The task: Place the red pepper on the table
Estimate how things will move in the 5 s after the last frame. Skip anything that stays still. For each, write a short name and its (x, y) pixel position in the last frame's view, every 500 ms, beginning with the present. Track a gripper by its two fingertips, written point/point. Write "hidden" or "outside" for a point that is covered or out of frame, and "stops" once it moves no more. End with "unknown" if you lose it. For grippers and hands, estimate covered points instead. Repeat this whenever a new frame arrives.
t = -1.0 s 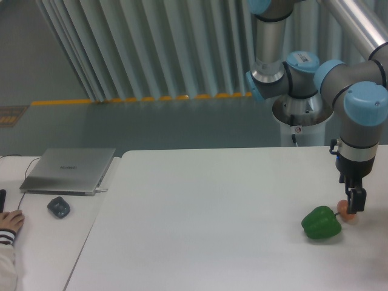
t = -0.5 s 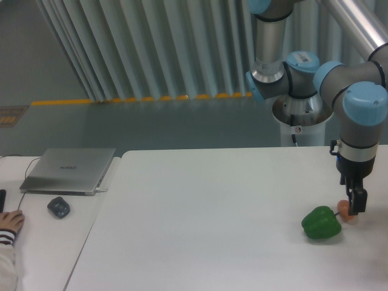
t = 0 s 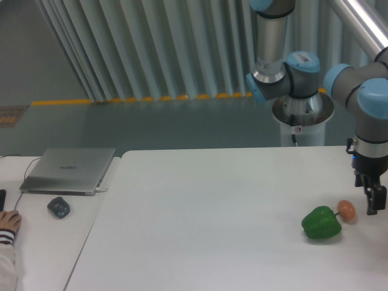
gripper: (374, 211)/(361, 186) outside/(386, 184) outside outside outside outside outside outside outside outside outside

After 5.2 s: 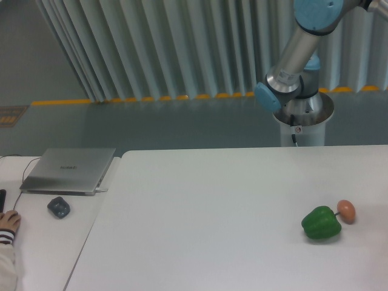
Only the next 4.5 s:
red bell pepper: hidden hidden hidden hidden hidden (364, 230) (361, 234) (360, 240) (363, 241) (358, 242)
gripper: outside outside outside outside (380, 224)/(353, 205) (377, 237)/(351, 220) (378, 238)/(350, 223) (372, 247)/(344, 231) (375, 247)/(342, 228) (378, 242)/(344, 224)

